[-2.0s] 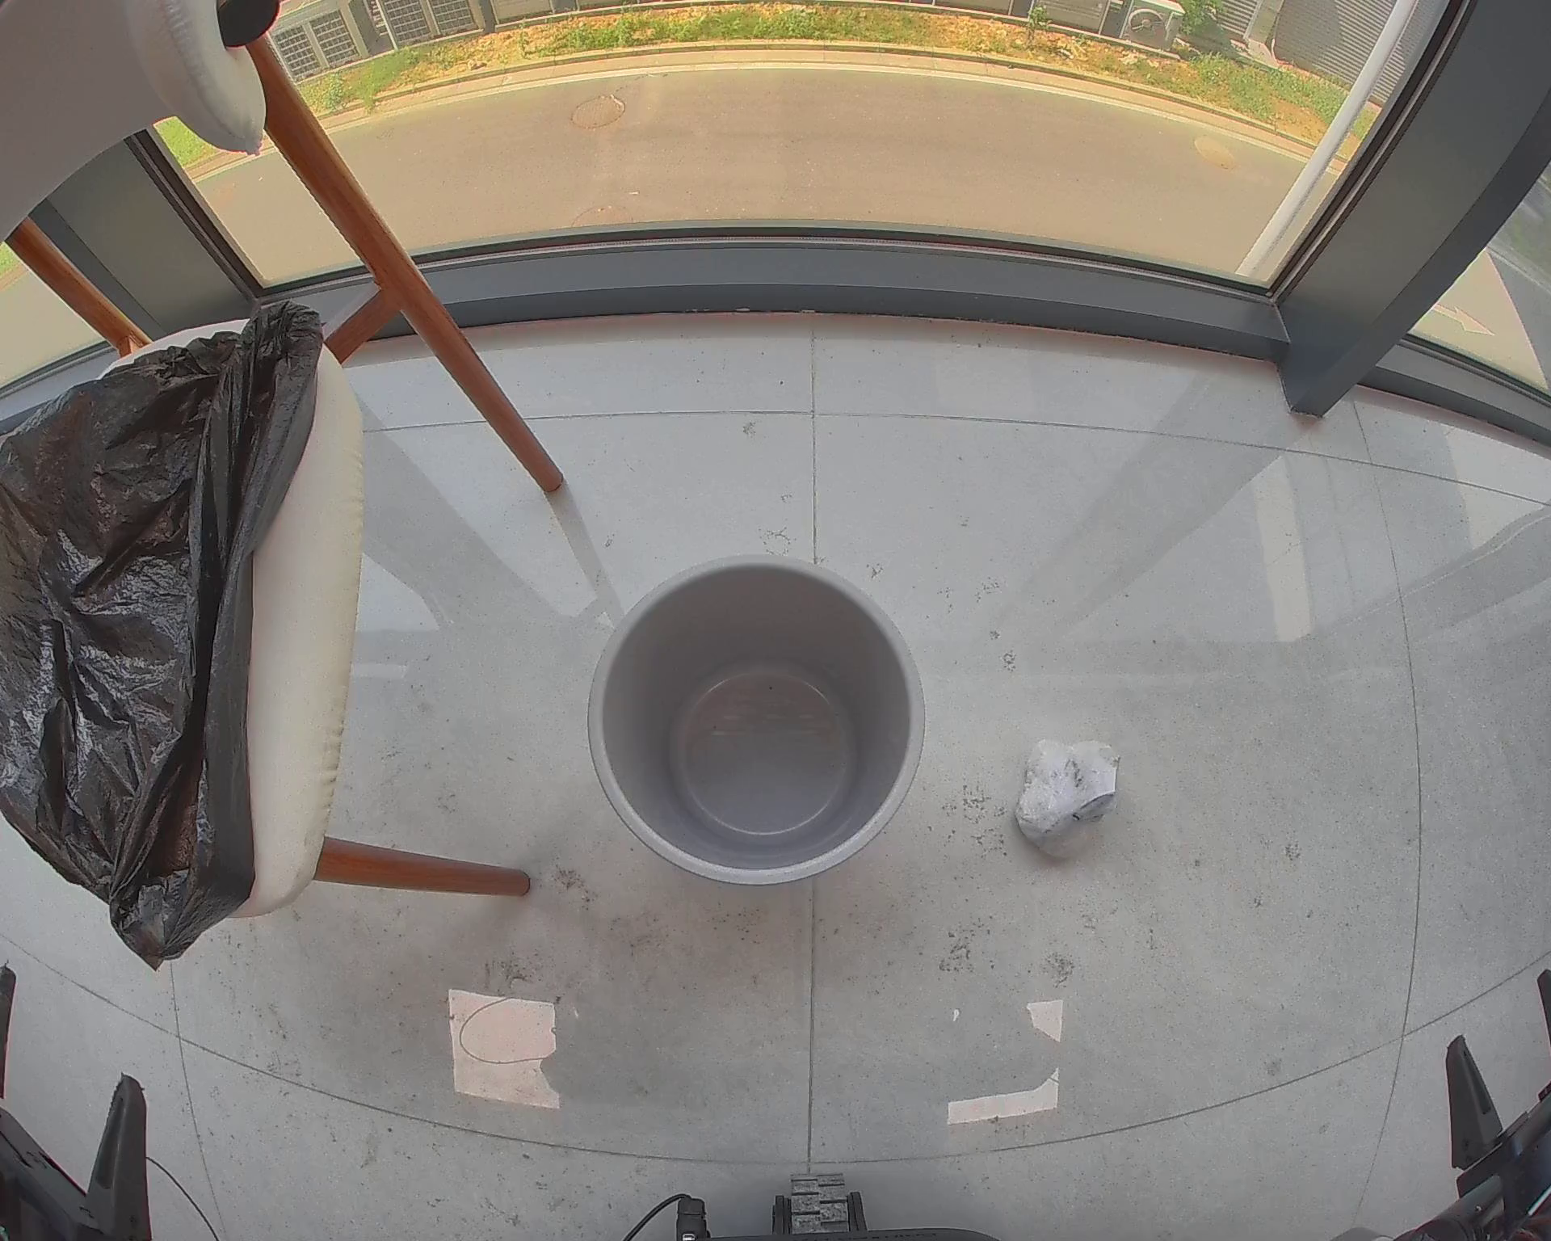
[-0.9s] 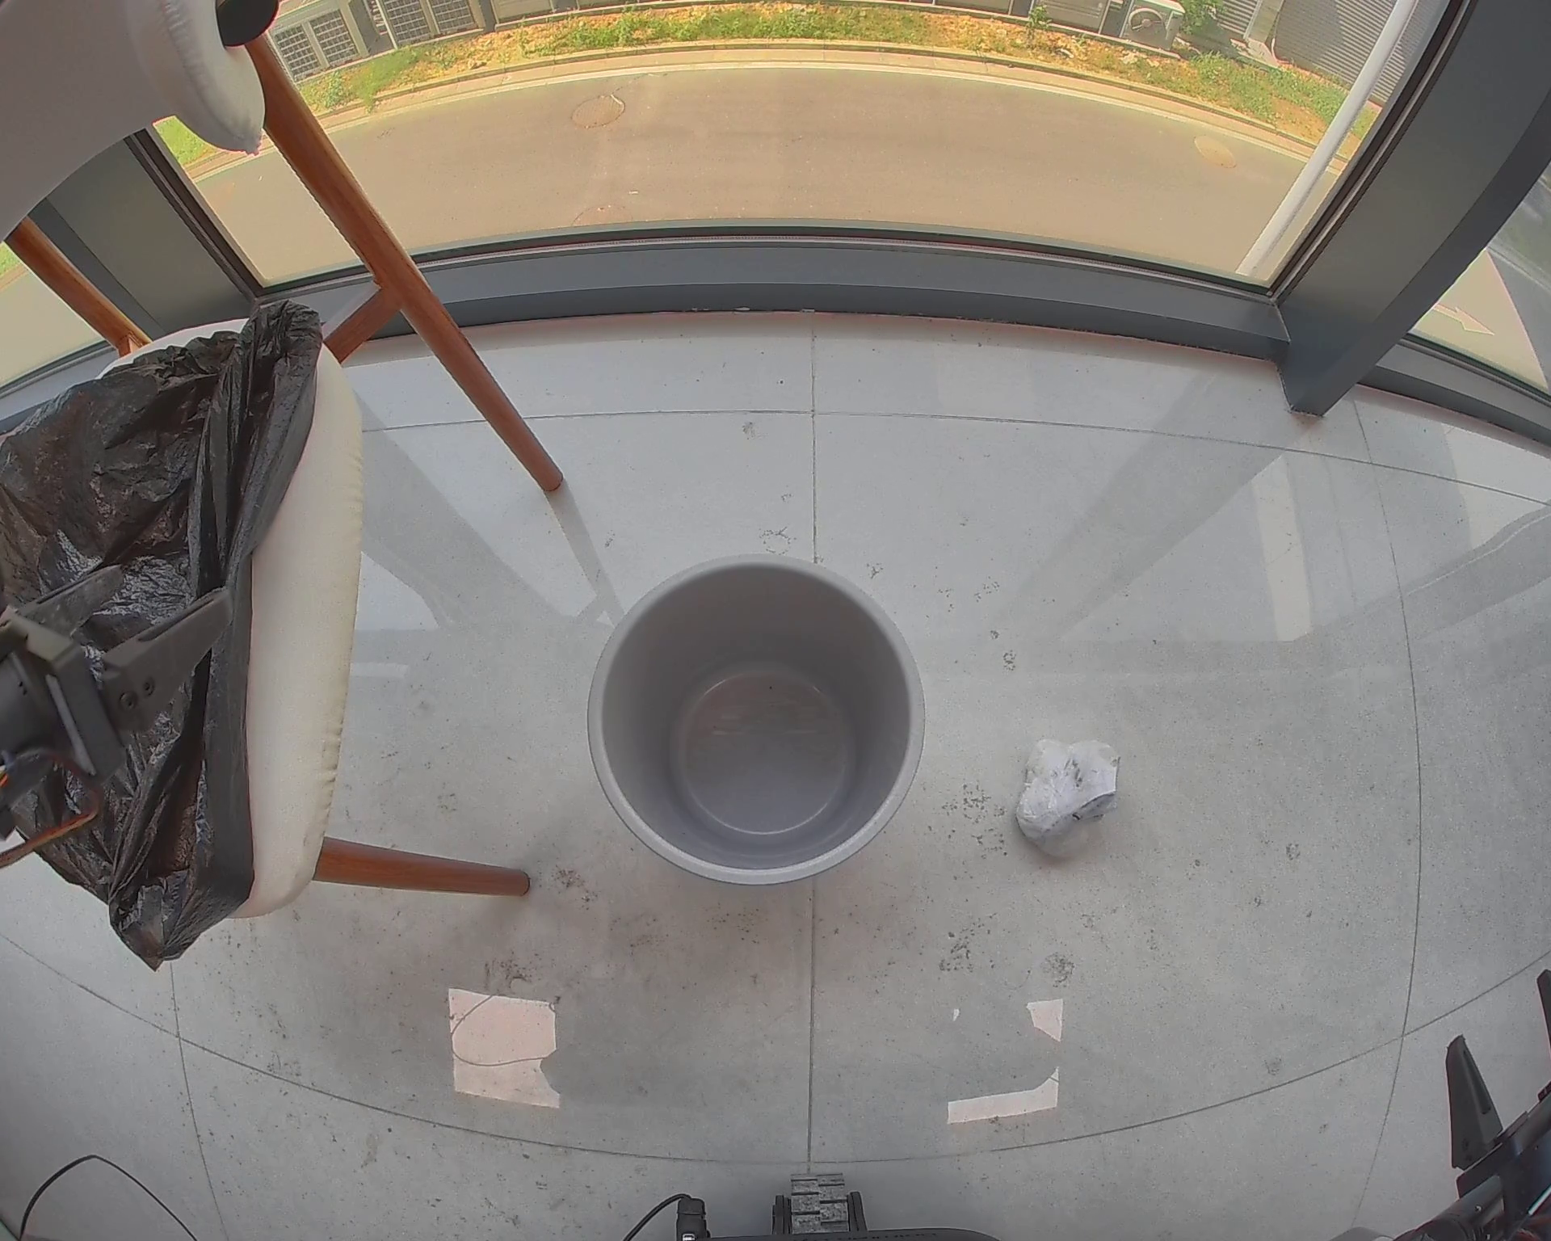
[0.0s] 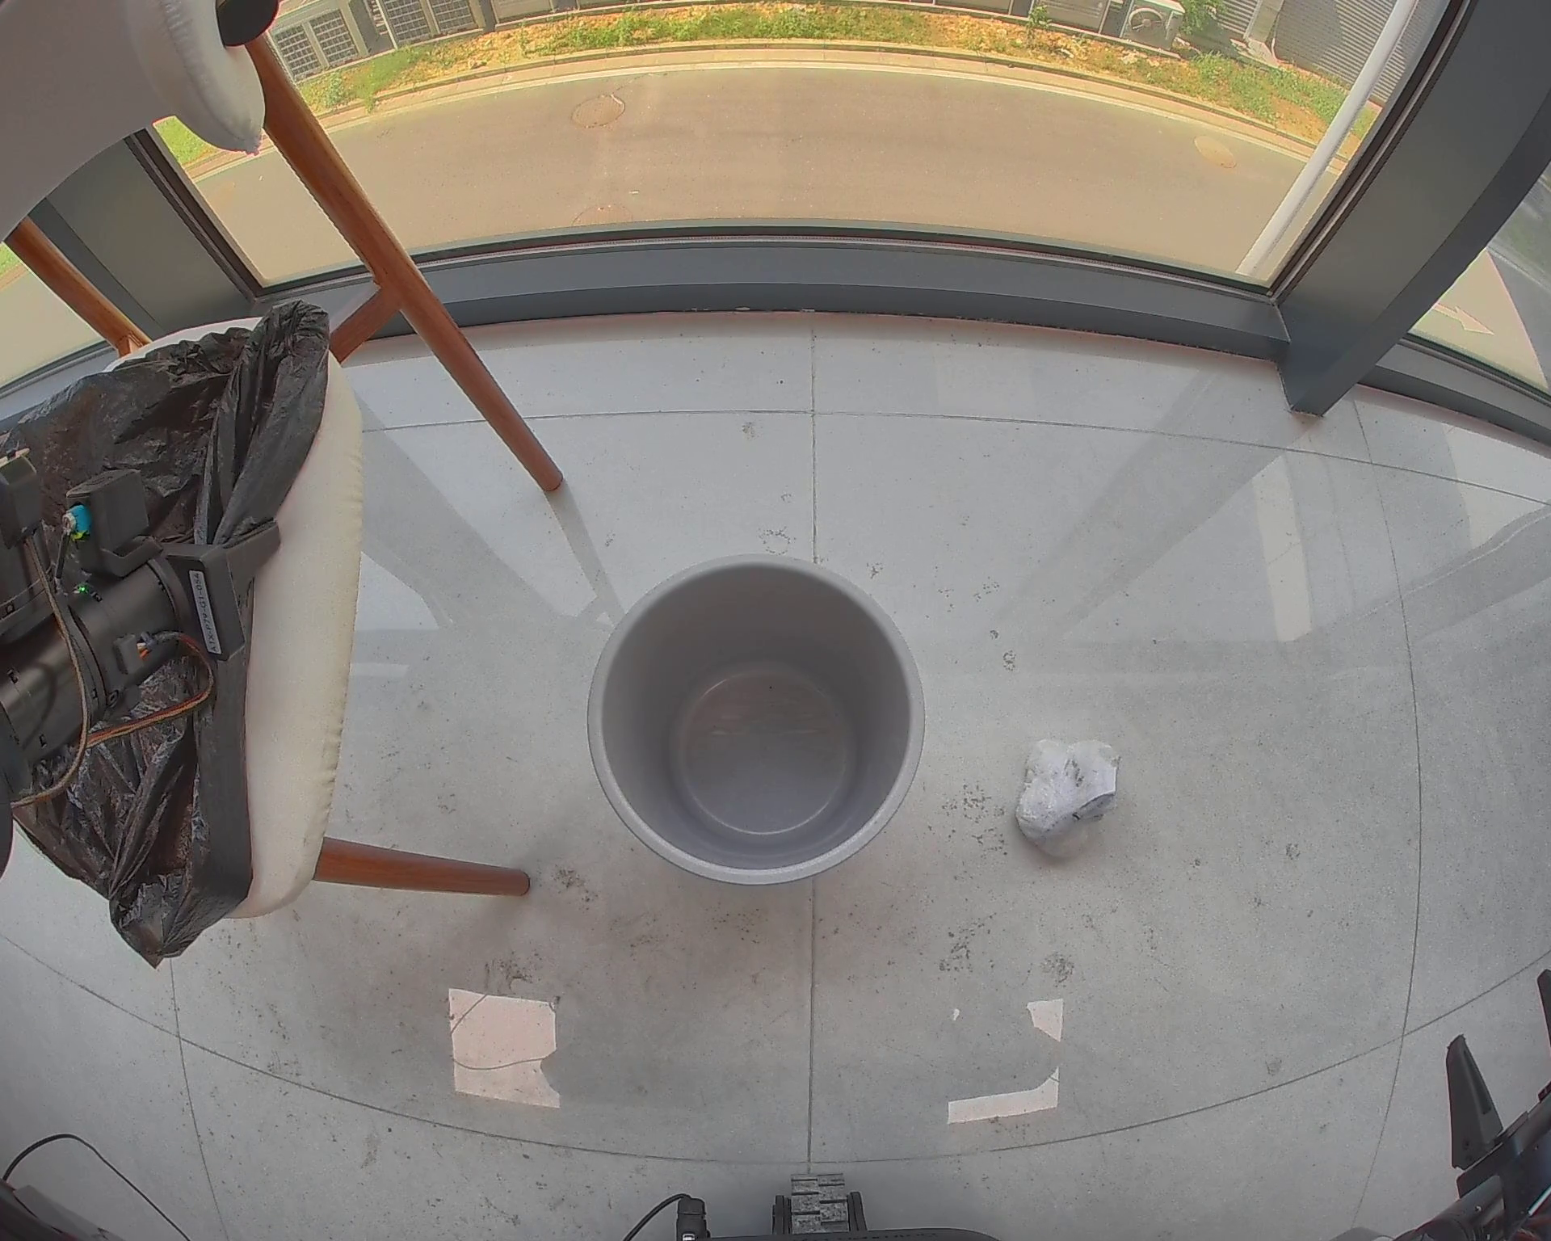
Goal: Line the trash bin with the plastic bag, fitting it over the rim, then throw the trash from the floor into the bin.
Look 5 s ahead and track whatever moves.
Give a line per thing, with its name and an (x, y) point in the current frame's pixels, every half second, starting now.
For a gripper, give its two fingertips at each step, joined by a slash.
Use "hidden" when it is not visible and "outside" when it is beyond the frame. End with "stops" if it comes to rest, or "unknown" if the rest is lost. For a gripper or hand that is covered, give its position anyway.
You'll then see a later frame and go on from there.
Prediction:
black plastic bag: (143, 616) (150, 625) (233, 618) (544, 537) (824, 654) (790, 751) (761, 696) (754, 676) (751, 672) (751, 673) (750, 685)
robot's left gripper: (244, 540)/(277, 541) (248, 575)/(255, 575) (331, 689)/(338, 694) (650, 681)/(658, 691) (891, 783)/(899, 792) (826, 784)/(834, 792) (737, 707)/(745, 714) (727, 667)/(735, 675) stops
robot's right gripper: (1458, 1038)/(1540, 981) (1458, 1038)/(1541, 980) (1458, 1039)/(1541, 981) (1458, 1039)/(1541, 981) (1458, 1039)/(1541, 981) (1461, 1036)/(1546, 974) (1527, 914)/outside (1308, 617)/(1365, 646) (903, 565)/(1043, 609) (824, 508)/(971, 557) (849, 557)/(906, 572)

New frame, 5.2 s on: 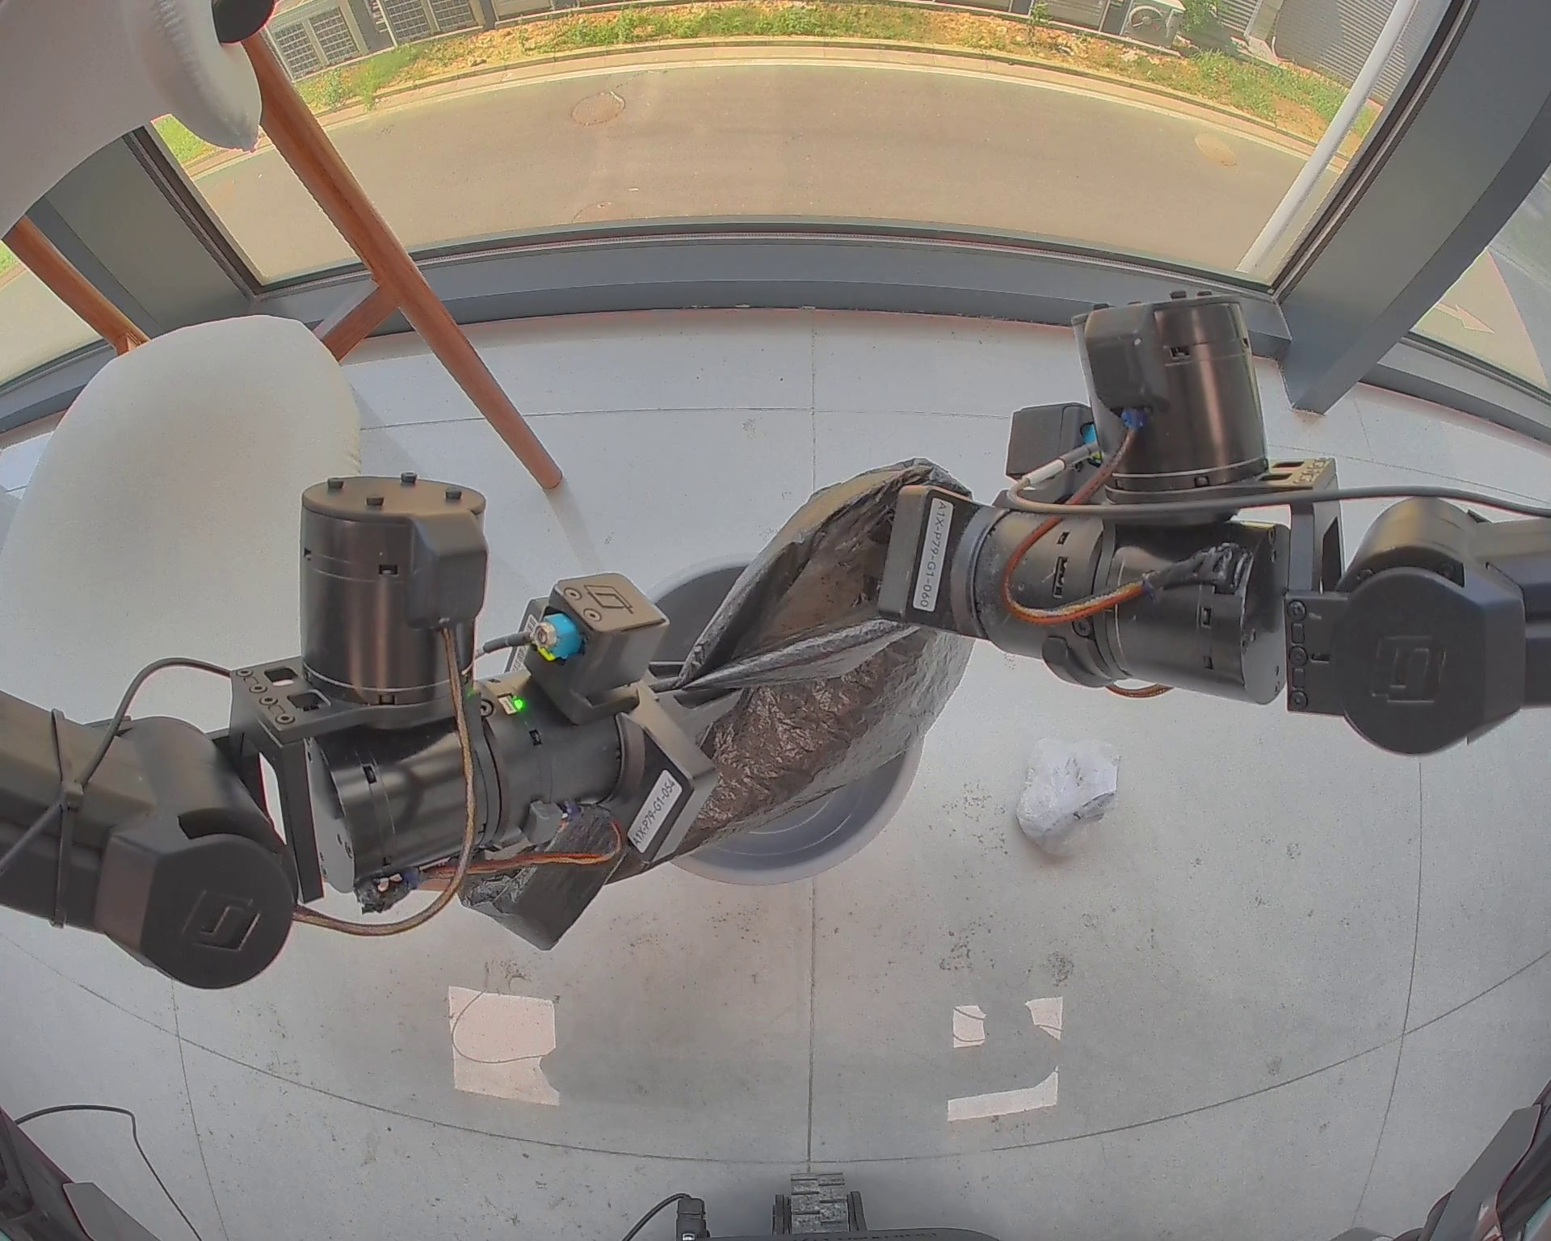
black plastic bag: (749, 693) (715, 701) (681, 709) (699, 712) (731, 715) (755, 717) (749, 717) (746, 712) (738, 701) (735, 684) (737, 684)
robot's left gripper: (726, 683)/(734, 691) (718, 702)/(726, 708) (618, 749)/(626, 756) (582, 750)/(590, 757) (651, 713)/(692, 746) (630, 676)/(764, 765) (619, 635)/(747, 708) (688, 637)/(695, 640) (634, 560)/(640, 562) (632, 534)/(639, 535) (629, 535)/(636, 537)
robot's right gripper: (870, 564)/(876, 565) (826, 507)/(832, 508) (689, 574)/(696, 575) (690, 603)/(696, 604) (814, 570)/(820, 571) (851, 565)/(856, 566) (869, 571)/(874, 572) (872, 578)/(877, 579) (885, 583)/(890, 583) (820, 577)/(937, 578) (818, 705)/(938, 735)

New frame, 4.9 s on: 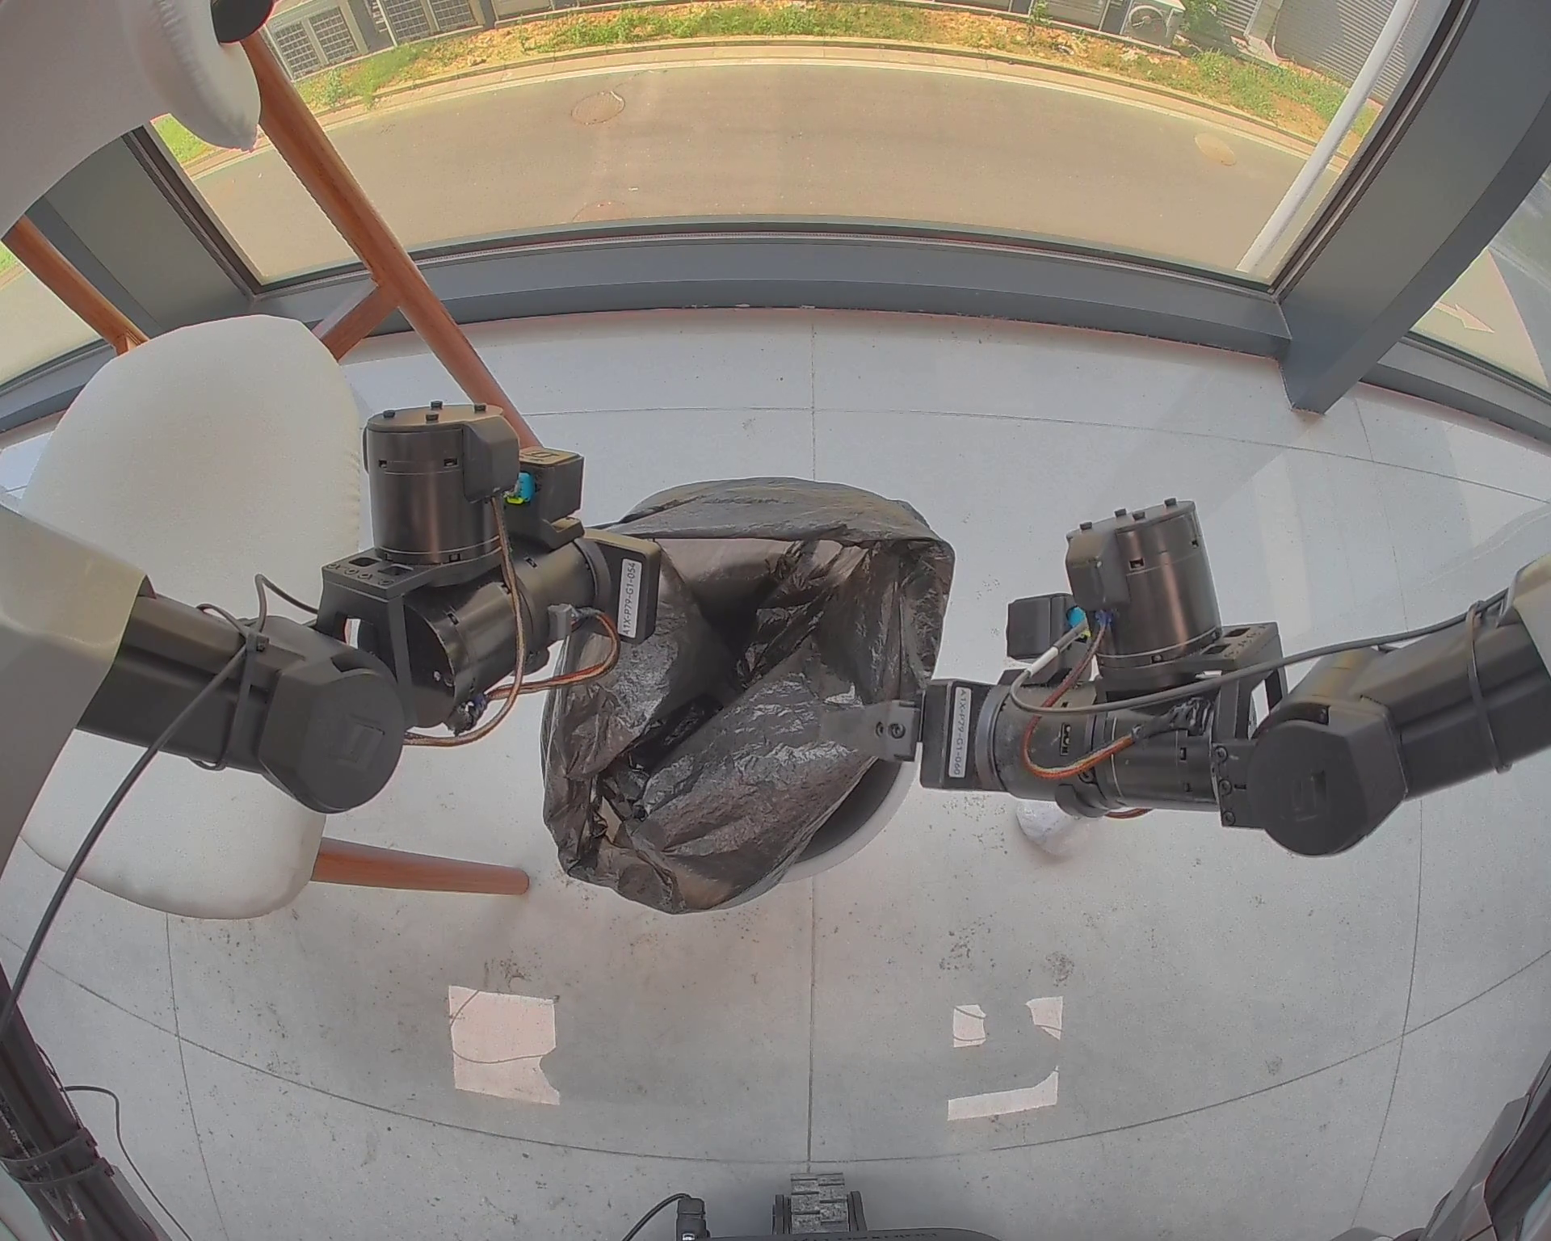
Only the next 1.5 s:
black plastic bag: (737, 684) (737, 686) (737, 692) (766, 711)
robot's left gripper: (630, 535)/(637, 536) (627, 539)/(634, 540) (626, 540)/(632, 541) (594, 575)/(601, 577)
robot's right gripper: (828, 729)/(950, 742) (759, 720)/(877, 776) (795, 755)/(806, 760) (911, 758)/(917, 761)

